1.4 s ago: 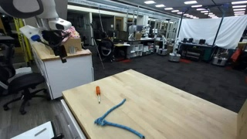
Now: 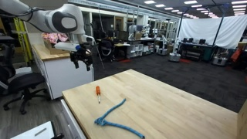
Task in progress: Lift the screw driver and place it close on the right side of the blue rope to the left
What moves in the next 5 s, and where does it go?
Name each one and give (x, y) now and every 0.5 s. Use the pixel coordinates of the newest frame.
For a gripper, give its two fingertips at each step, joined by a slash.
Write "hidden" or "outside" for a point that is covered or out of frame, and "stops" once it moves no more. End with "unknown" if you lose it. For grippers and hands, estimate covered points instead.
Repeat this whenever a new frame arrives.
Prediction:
orange-handled screwdriver: (98, 93) (98, 93) (98, 93) (98, 93) (98, 93) (98, 93) (99, 93) (99, 93) (101, 92) (107, 88) (112, 84)
black robot gripper: (77, 68)/(89, 71) (80, 71)/(93, 72) (84, 73)/(96, 74) (87, 75)/(100, 75) (88, 83)/(101, 82) (89, 87)/(102, 86) (92, 88)/(102, 87) (95, 89)/(101, 88) (99, 88)/(103, 88) (106, 84)/(110, 85) (113, 79)/(118, 81)

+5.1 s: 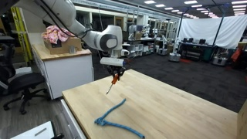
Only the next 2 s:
orange-handled screwdriver: (113, 83) (120, 93) (121, 103) (120, 107) (120, 106)
black robot gripper: (114, 78)/(119, 80) (123, 88)/(128, 91) (124, 98)/(129, 102) (124, 100)/(129, 104) (122, 91)/(132, 97)

